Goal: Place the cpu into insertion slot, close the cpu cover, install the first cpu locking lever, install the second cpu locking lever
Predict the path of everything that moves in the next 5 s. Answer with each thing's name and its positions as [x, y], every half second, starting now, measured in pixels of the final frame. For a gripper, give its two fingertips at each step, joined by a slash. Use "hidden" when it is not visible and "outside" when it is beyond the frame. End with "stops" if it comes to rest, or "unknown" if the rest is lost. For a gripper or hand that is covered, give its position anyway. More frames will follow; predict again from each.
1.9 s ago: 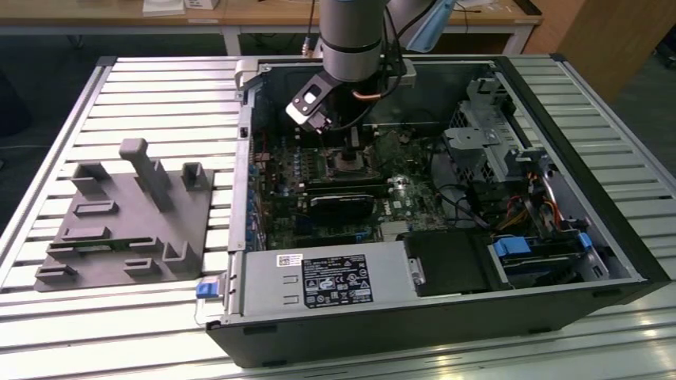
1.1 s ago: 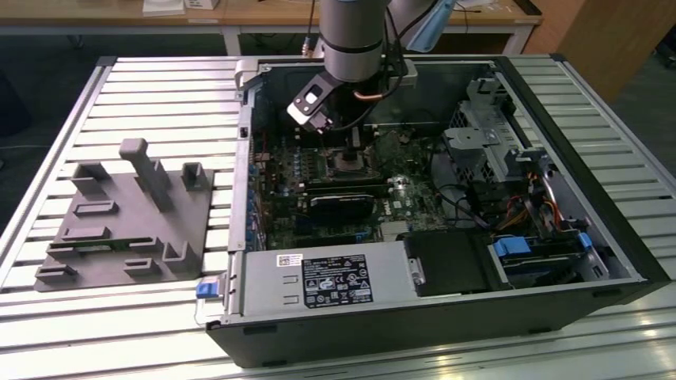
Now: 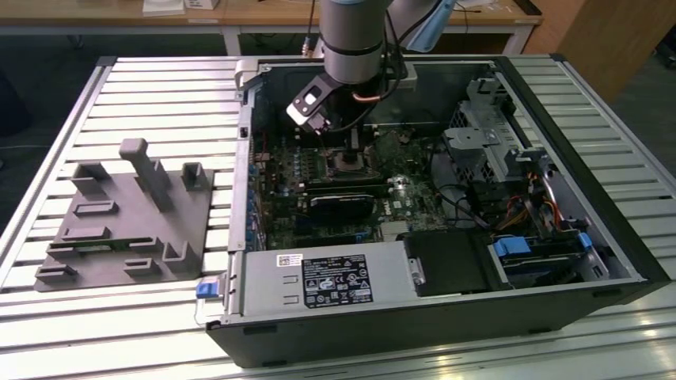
gripper: [352, 165]/[352, 164] [352, 165]/[352, 165] [352, 165]/[351, 165] [351, 166]/[351, 166] [351, 166]/[351, 166] [351, 166]/[351, 166] [351, 166]/[351, 166] [352, 165]/[351, 164] [352, 161]/[352, 160] [353, 156]/[353, 155] [353, 150]/[353, 150]

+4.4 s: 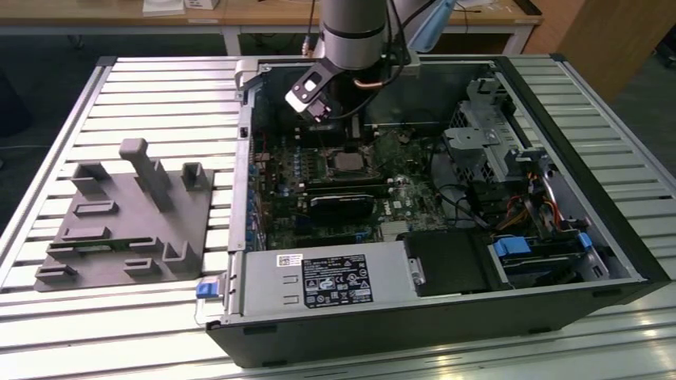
gripper: [352, 157]/[352, 157] [353, 151]/[353, 151] [354, 146]/[354, 146] [354, 145]/[354, 145] [354, 145]/[354, 145] [354, 145]/[354, 145] [354, 145]/[354, 145] [354, 145]/[354, 144] [354, 143]/[354, 143] [355, 143]/[355, 143] [362, 142]/[362, 142]

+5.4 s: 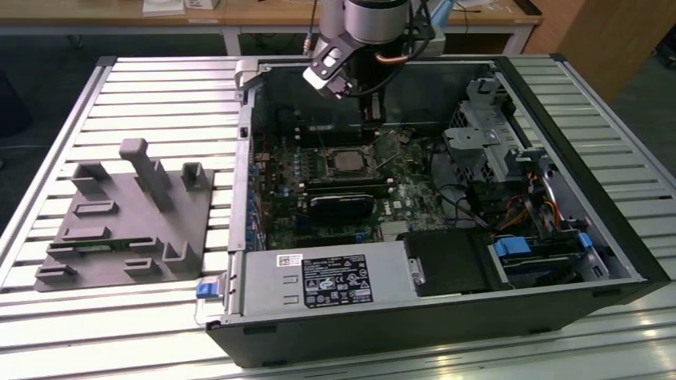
gripper: [368, 142]/[368, 142] [376, 141]/[376, 141] [385, 141]/[385, 141] [393, 140]/[393, 140] [402, 139]/[402, 139] [407, 138]/[407, 138] [408, 139]/[408, 139] [409, 143]/[409, 142] stops

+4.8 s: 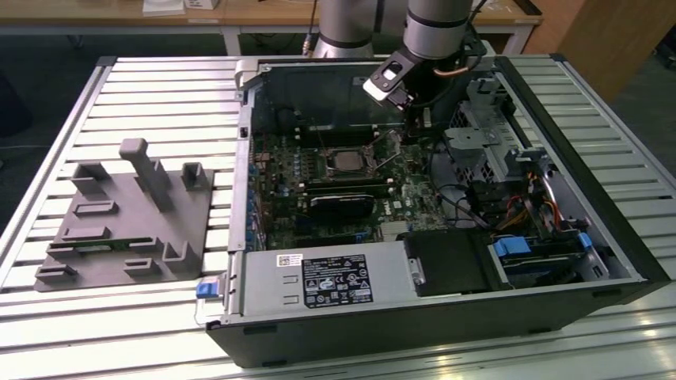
metal CPU socket cover: [384, 149] [384, 148] [383, 148] [383, 147] [382, 147] [378, 146] [373, 146] [367, 146] [353, 155] [349, 160] [349, 160]
gripper: [409, 148]/[409, 147] [405, 148]/[404, 148] [398, 149]/[398, 149] [396, 149]/[396, 149] [395, 149]/[395, 149] [392, 149]/[392, 149] [386, 149]/[386, 149] [379, 150]/[379, 149] [373, 150]/[373, 150] [371, 150]/[370, 150] [367, 152]/[366, 151]

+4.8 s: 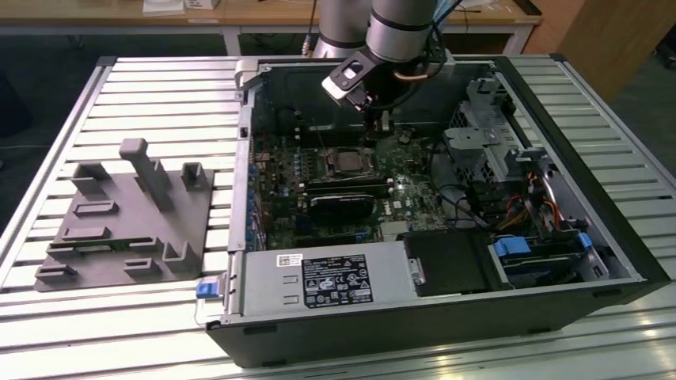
gripper: [369, 151]/[369, 151] [364, 153]/[363, 153] [361, 155]/[361, 155] [360, 157]/[360, 157] [360, 159]/[360, 158] [358, 160]/[358, 159] [354, 159]/[354, 159] stops

